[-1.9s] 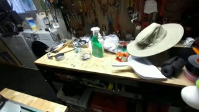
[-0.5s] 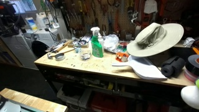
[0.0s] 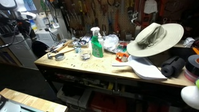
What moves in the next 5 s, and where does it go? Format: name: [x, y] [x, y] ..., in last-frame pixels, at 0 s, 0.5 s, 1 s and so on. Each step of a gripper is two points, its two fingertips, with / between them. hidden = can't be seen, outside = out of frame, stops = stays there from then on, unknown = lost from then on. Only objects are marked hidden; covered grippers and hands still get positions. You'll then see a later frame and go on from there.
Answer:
gripper: [34, 41]/[27, 39] [39, 44]/[33, 41] [40, 44]/[34, 40] [43, 47]/[36, 43] [44, 49]/[39, 45] [45, 51]/[41, 47] [45, 51]/[43, 48] [46, 50]/[44, 49] [46, 51]/[45, 50] [45, 51]/[45, 50] [40, 52]/[40, 52]

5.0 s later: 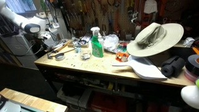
gripper: [40, 52]/[40, 52] [36, 54]/[36, 54] [28, 56]/[28, 56] [23, 57]/[22, 57] [31, 51]/[30, 51] [40, 47]/[39, 47] [45, 47]/[45, 47] [49, 49]/[49, 49] [52, 49]/[52, 49] stops

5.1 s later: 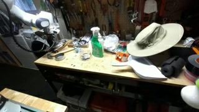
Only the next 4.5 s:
gripper: [53, 49]/[52, 48] [54, 48]/[50, 46] [51, 44]/[47, 42] [50, 45]/[47, 44] [50, 47]/[49, 46] [52, 47]/[52, 47] [55, 47]/[55, 47] [56, 47]/[55, 47] [54, 44]/[50, 43] [47, 43]/[41, 41]

